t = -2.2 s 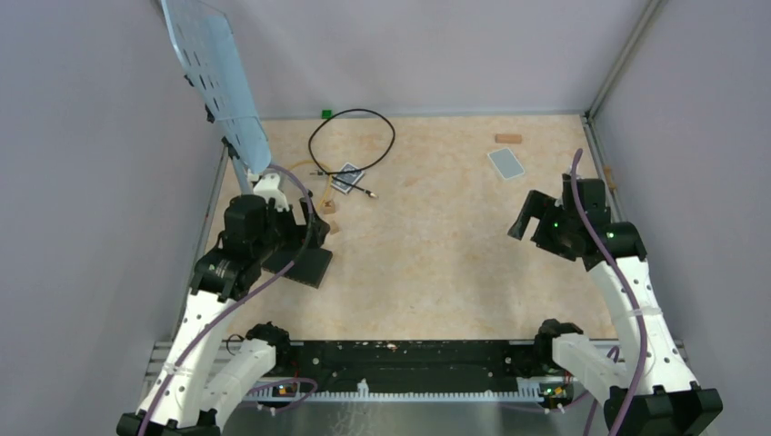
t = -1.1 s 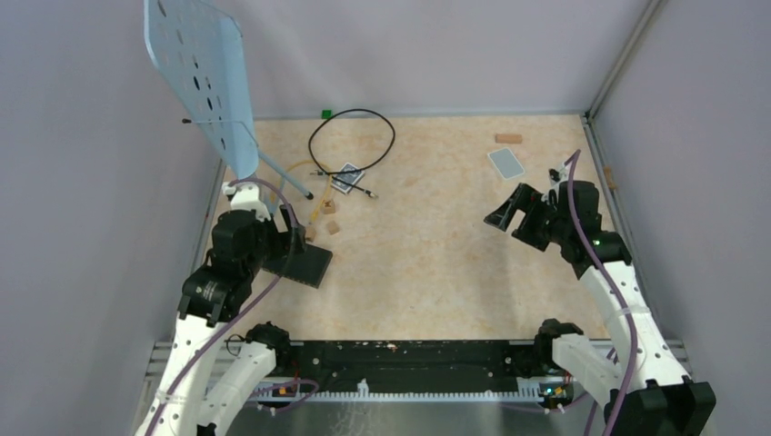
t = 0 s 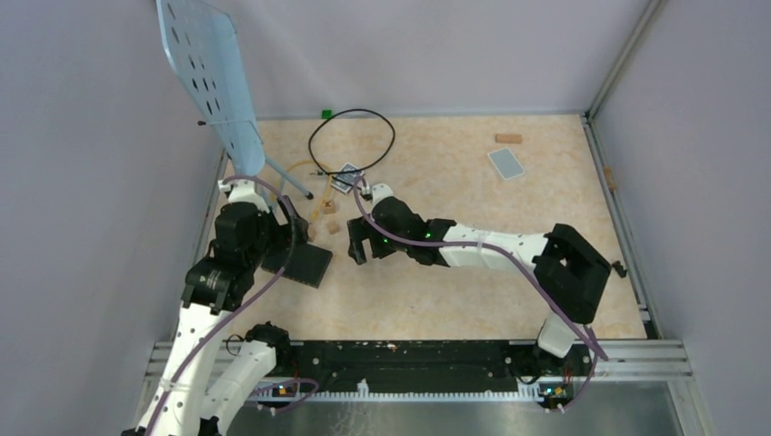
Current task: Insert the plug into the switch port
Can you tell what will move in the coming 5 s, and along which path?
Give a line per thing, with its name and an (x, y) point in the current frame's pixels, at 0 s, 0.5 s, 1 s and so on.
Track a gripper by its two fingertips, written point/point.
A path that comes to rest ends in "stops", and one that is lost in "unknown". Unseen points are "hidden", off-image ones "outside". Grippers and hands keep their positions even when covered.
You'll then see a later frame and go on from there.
black network switch: (299, 261) (299, 261) (299, 261) (299, 261) (299, 261) (307, 263) (339, 271) (383, 281) (392, 283) stops
light blue music stand: (218, 101) (216, 102) (216, 102) (214, 102) (205, 100) (199, 100) stops
robot's left gripper: (271, 233)/(305, 222) (282, 258)/(312, 242) (270, 243)/(300, 226) (261, 247)/(288, 229) (263, 250)/(288, 232) (273, 253)/(293, 238) (309, 257)/(328, 243) (372, 251)/(393, 240) (343, 256)/(375, 246) (343, 296)/(375, 290) (366, 296)/(395, 291)
robot's right gripper: (350, 253)/(378, 241) (384, 261)/(413, 248) (395, 262)/(425, 250) (400, 266)/(429, 253) (399, 266)/(428, 254) (399, 267)/(429, 255) (405, 268)/(435, 257) (417, 262)/(449, 255) (441, 263)/(472, 261) (431, 270)/(462, 267) (429, 273)/(459, 271)

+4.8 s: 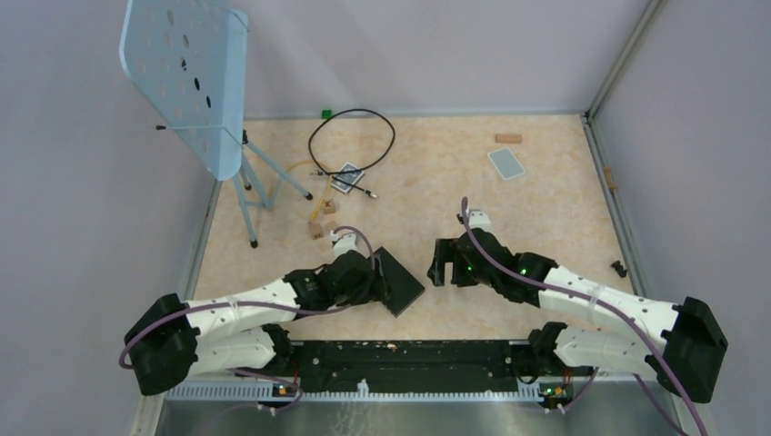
black network switch: (393, 282) (403, 277) (417, 271) (425, 267) (423, 266) (423, 266) (419, 266) (414, 265) (409, 263) (414, 258) (410, 257)
robot's left gripper: (361, 294)/(391, 289) (378, 290)/(404, 286) (403, 267)/(430, 267) (380, 262)/(411, 263) (389, 215)/(418, 218) (399, 229)/(424, 233) (401, 238)/(423, 242) (385, 253)/(407, 256) (379, 264)/(404, 269) (391, 281)/(416, 286) (403, 287)/(428, 293)
robot's right gripper: (430, 272)/(460, 270) (428, 277)/(457, 274) (436, 279)/(465, 278) (442, 285)/(470, 288) (428, 296)/(449, 304) (428, 288)/(446, 300) (428, 278)/(444, 292) (428, 263)/(446, 276) (418, 246)/(439, 256) (401, 224)/(424, 232) (359, 215)/(382, 219)

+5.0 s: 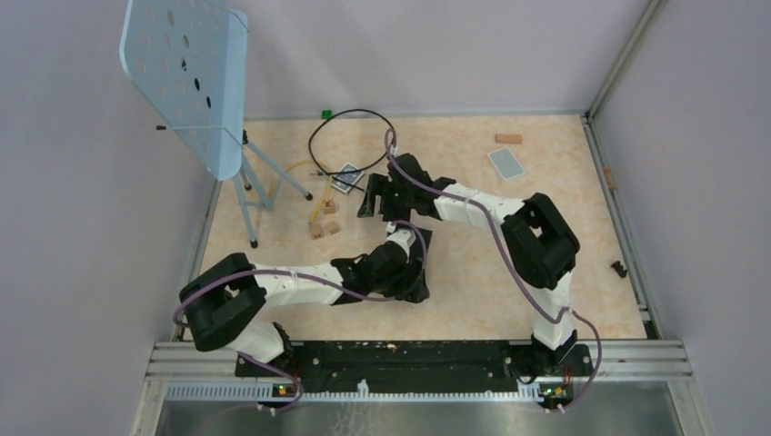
robot's left gripper: (402, 288)/(427, 293) (378, 276)/(409, 282) (364, 270)/(394, 274) (353, 240)/(386, 242) (332, 196)/(366, 196) (319, 192)/(345, 192) (312, 195)/(336, 194) (319, 192)/(339, 188) (316, 188)/(338, 181) (315, 176)/(335, 163) (317, 177)/(335, 166)
robot's right gripper: (360, 215)/(383, 219) (426, 217)/(451, 224) (428, 261)/(451, 271) (403, 243)/(423, 253) (435, 230)/(460, 235) (451, 248)/(477, 249) (454, 260)/(479, 261) (455, 263)/(480, 265) stops

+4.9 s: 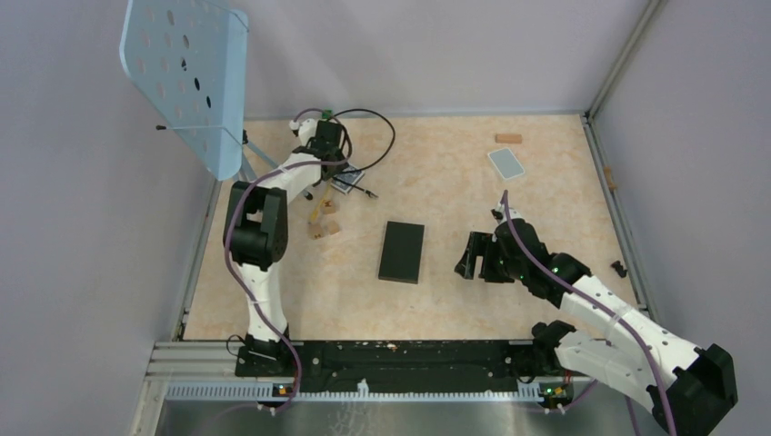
black cable with plugs: (352, 148) (352, 150) (361, 167) (364, 170) (388, 184) (410, 216) (433, 248) (444, 255) stops
yellow cable: (307, 189) (306, 187) (305, 185) (307, 183) (326, 185) (353, 190) (380, 195) (393, 198) stops
small marked wooden cube: (328, 206) (328, 206) (322, 211) (320, 212) (320, 212) hidden hidden hidden hidden hidden (339, 226)
robot's left gripper: (317, 178)/(335, 166) (316, 175)/(330, 167) (319, 170)/(319, 170) (325, 138)/(325, 138) (414, 175)/(414, 175) (425, 218)/(425, 218) (425, 226)/(425, 226) (420, 229)/(422, 229) (395, 220)/(416, 244) (391, 239)/(394, 291) (400, 249)/(399, 294)
robot's right gripper: (457, 268)/(483, 270) (458, 269)/(483, 272) (458, 269)/(483, 272) (458, 268)/(484, 270) (451, 230)/(472, 216) (428, 261)/(442, 246) (414, 253)/(431, 243) (414, 247)/(414, 246) (425, 245)/(425, 244) (420, 270)/(420, 268) (412, 293)/(412, 291)

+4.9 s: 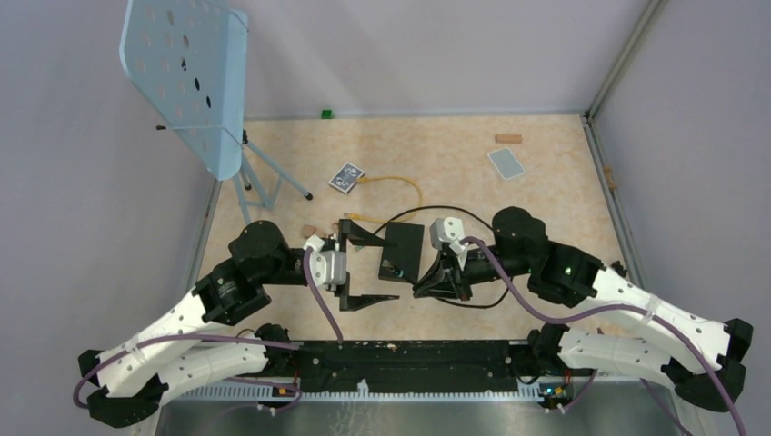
robot's left gripper: (399, 247)/(399, 295) (400, 263)/(399, 287) (402, 261)/(400, 290) (403, 262)/(401, 291) (403, 274)/(402, 280) (405, 280)/(405, 281) (393, 273)/(393, 274) (394, 274)/(394, 275) (395, 273)/(395, 274) (395, 273)/(395, 273) (387, 243)/(398, 285)
robot's right gripper: (413, 292)/(413, 290) (416, 291)/(416, 290) (419, 290)/(419, 289) (417, 292)/(417, 291) (418, 294)/(417, 293) (418, 292)/(419, 268) (406, 273)/(409, 254) (400, 274)/(401, 258) (408, 278)/(410, 259) (399, 279)/(399, 272) (403, 272)/(404, 271)

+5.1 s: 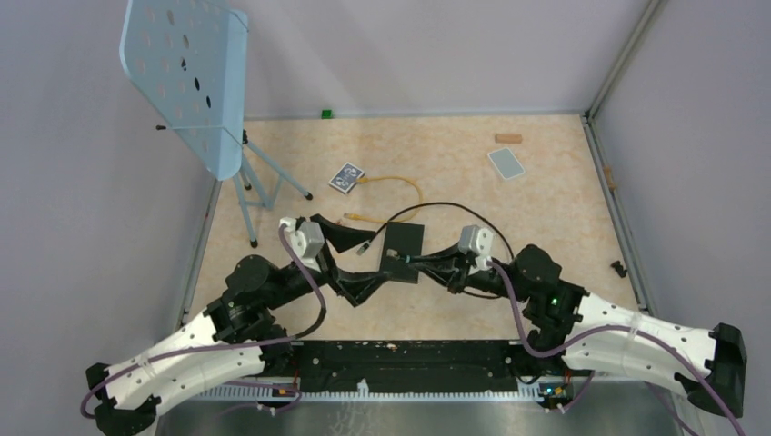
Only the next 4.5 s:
black cable with plugs: (445, 247) (459, 237) (464, 240) (467, 247) (468, 253) (461, 249) stops
robot's left gripper: (377, 234)/(394, 270) (370, 262)/(401, 267) (379, 269)/(413, 272) (365, 265)/(399, 266) (345, 263)/(377, 260) (339, 259)/(372, 256) (339, 242)/(370, 241) (359, 239)/(387, 243) (366, 253)/(387, 255) (370, 257)/(389, 260)
robot's right gripper: (409, 260)/(410, 259) (461, 219)/(462, 219) (462, 235)/(463, 235) (456, 270)/(457, 270) (438, 292)/(439, 291) (417, 286)/(418, 285) (429, 284)/(430, 284) (431, 286)/(432, 286) (426, 282)/(427, 282) (421, 284)/(422, 283)

